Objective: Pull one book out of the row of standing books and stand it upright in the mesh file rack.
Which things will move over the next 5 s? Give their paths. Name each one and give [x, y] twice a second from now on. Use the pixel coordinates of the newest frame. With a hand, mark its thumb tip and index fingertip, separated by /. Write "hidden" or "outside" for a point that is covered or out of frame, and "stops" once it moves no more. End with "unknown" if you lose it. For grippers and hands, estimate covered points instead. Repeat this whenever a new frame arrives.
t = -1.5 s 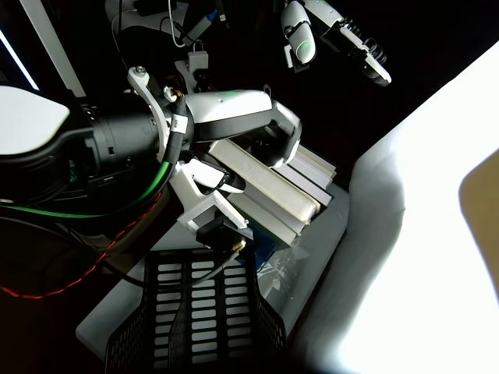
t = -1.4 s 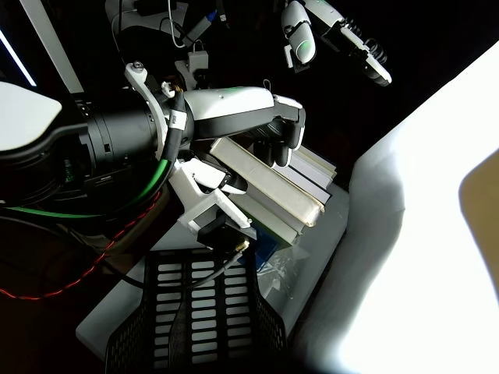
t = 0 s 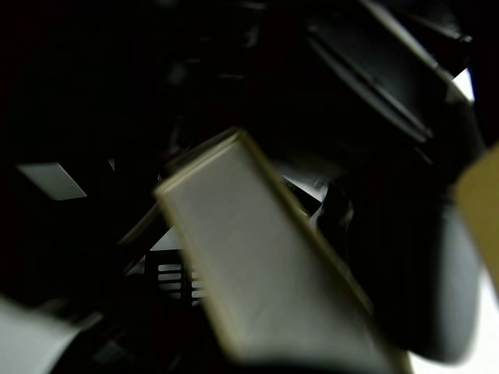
cream hardcover book: [281, 273] [196, 341] [122, 356] [195, 332] [243, 322] [273, 308] [267, 303] [259, 309] [248, 310] [248, 315] [255, 320]
left robot hand: [187, 372]/[417, 347] outside outside [148, 372]/[253, 365] [212, 361]/[273, 316] [248, 329]/[284, 278] [238, 300]/[270, 280] [229, 306]/[261, 297] [220, 306]/[255, 302] [224, 315]/[249, 303] [233, 324]/[247, 298]
right robot hand: outside [318, 67]/[398, 97] [309, 71]/[388, 97] [308, 73]/[387, 99] [307, 75]/[384, 101] [305, 77]/[382, 103] [304, 79]/[380, 104] [304, 80]/[379, 105] [302, 81]/[378, 106] [301, 83]/[376, 107] [301, 84]/[375, 109]

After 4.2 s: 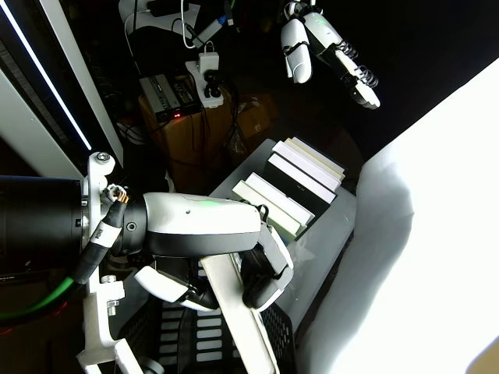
cream hardcover book: [242, 312] [253, 318] [251, 320] [235, 312] [225, 295] [221, 312] [235, 322] [248, 316] [255, 316] [245, 304] [243, 302]
pale green book: [266, 217] [266, 217] [266, 217] [266, 217] [271, 210] stops
white book: [278, 204] [278, 204] [278, 204] [278, 204] [284, 197] stops
black mesh file rack: [204, 316] [204, 316] [204, 316] [204, 316] [204, 316] [207, 320] [215, 326] stops
left robot hand: [216, 307]/[249, 306] [230, 321]/[249, 301] [227, 320]/[242, 297] [214, 312]/[239, 312] [200, 315]/[235, 327] [200, 326]/[239, 340] [220, 338]/[259, 337] [229, 335]/[269, 332] [239, 338]/[277, 333] [237, 339]/[304, 313] [214, 341]/[326, 315]

